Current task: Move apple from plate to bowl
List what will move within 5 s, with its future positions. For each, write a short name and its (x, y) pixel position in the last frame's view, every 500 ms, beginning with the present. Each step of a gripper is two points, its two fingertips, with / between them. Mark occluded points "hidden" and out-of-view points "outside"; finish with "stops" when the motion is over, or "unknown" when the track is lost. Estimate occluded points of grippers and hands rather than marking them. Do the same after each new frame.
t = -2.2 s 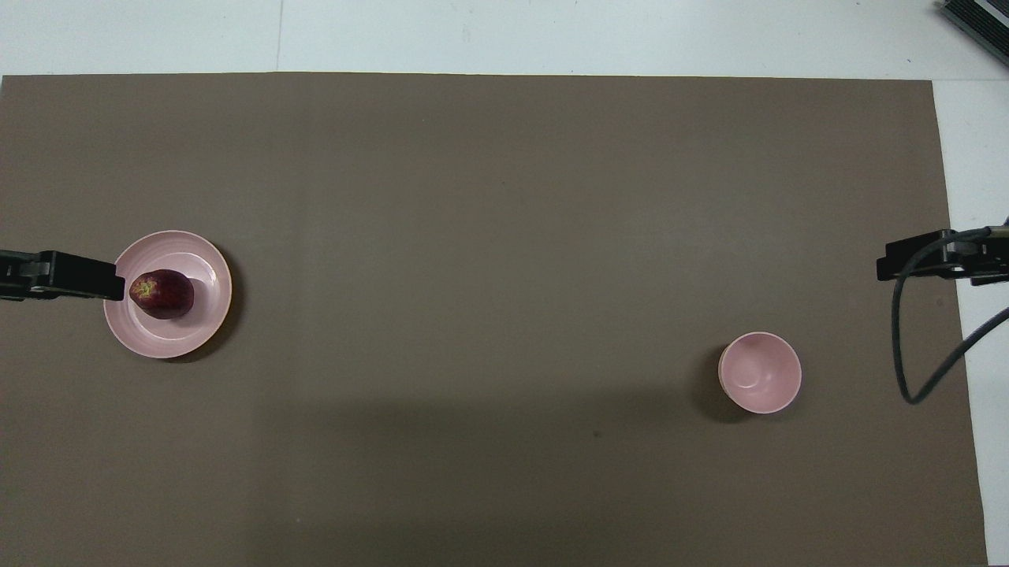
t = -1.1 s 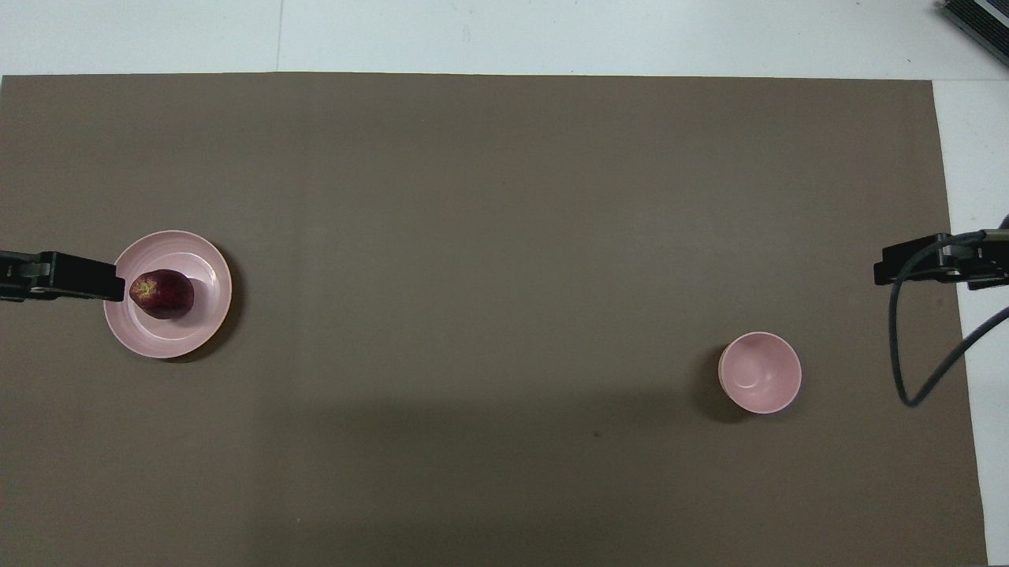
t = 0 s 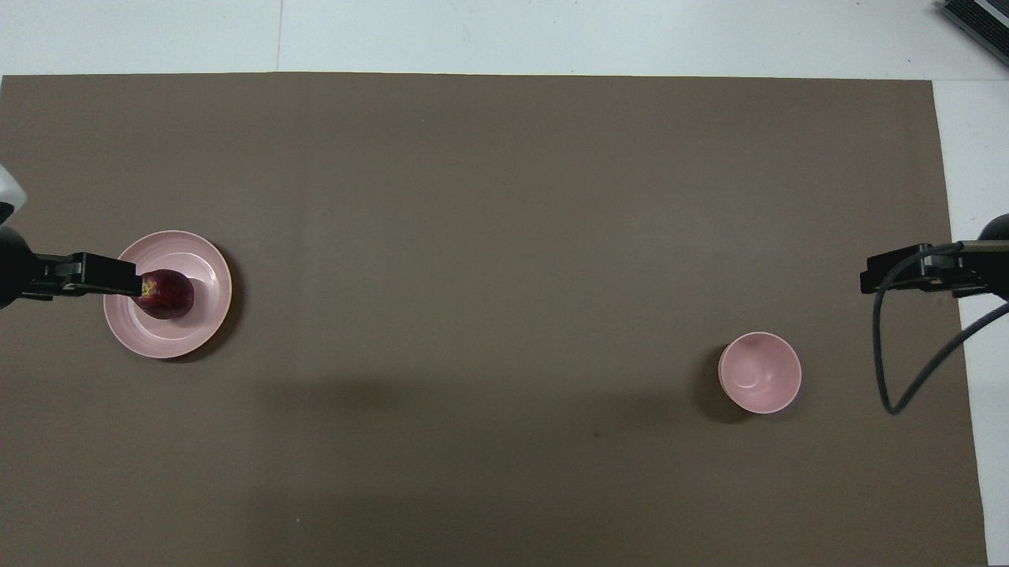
dark red apple: (162, 293) (162, 293) (162, 293) (163, 293) (164, 293) (164, 286) (207, 261) (262, 273) (338, 284) (378, 285) (393, 291)
robot's left gripper: (132, 283)/(47, 287) (124, 279)/(48, 289) (169, 276)/(109, 285) (189, 284)/(132, 293) (187, 293)/(145, 299) (181, 276)/(140, 278) (221, 256)/(185, 261) (297, 279)/(267, 282) (372, 293)/(339, 296) (402, 280)/(367, 283) (421, 303)/(385, 305)
robot's right gripper: (954, 289)/(868, 285) (926, 286)/(841, 281) (872, 292)/(790, 282) (806, 304)/(730, 288) (720, 335)/(650, 311) (628, 337)/(571, 298) (566, 337)/(522, 281) (522, 329)/(496, 258) (465, 331)/(453, 257) (436, 346)/(425, 270) (417, 335)/(417, 257)

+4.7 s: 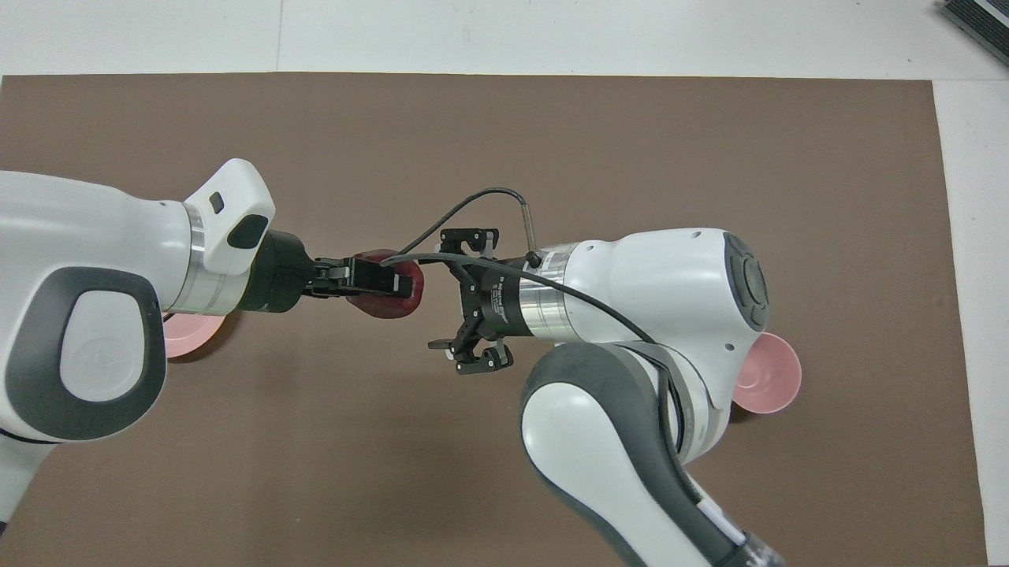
dark red apple: (385, 283) (396, 294) (405, 302) (421, 298) (475, 295) (543, 289) (631, 294) (730, 311) (774, 341) (791, 369) (770, 381)
robot's left gripper: (411, 292)/(375, 294) (424, 302)/(388, 306) (428, 302)/(393, 307) (435, 299)/(387, 315) (374, 306)/(302, 320) (218, 284)/(135, 290) (135, 280)/(46, 277) (134, 287)/(45, 281) (149, 273)/(64, 268) (105, 274)/(14, 270) (105, 274)/(14, 271)
robot's right gripper: (427, 337)/(422, 259) (417, 335)/(417, 258) (410, 335)/(409, 274) (417, 331)/(416, 270) (484, 326)/(476, 267) (561, 316)/(539, 257) (656, 305)/(615, 262) (747, 307)/(690, 289) (846, 318)/(789, 318) (810, 357)/(760, 358) (784, 377)/(739, 377)

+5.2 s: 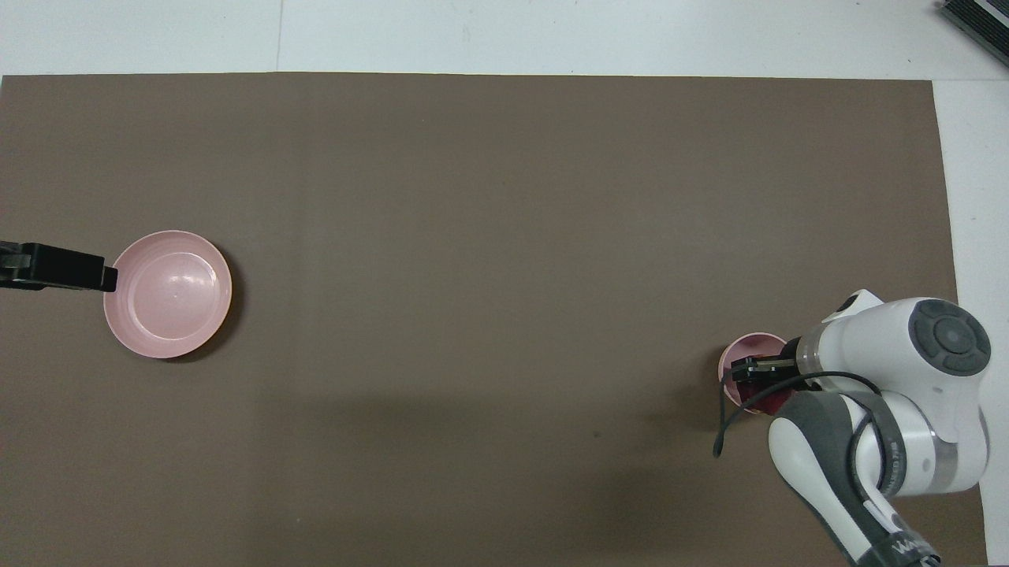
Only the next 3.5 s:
robot's left gripper: (108, 275)/(17, 271) (106, 277)/(14, 272) (92, 303)/outside (91, 301)/outside (88, 298)/outside stops
robot's right gripper: (786, 379)/(738, 378) (817, 354)/(755, 352) (874, 311)/(802, 307) (949, 289)/(863, 278) (968, 285)/(878, 273) stops

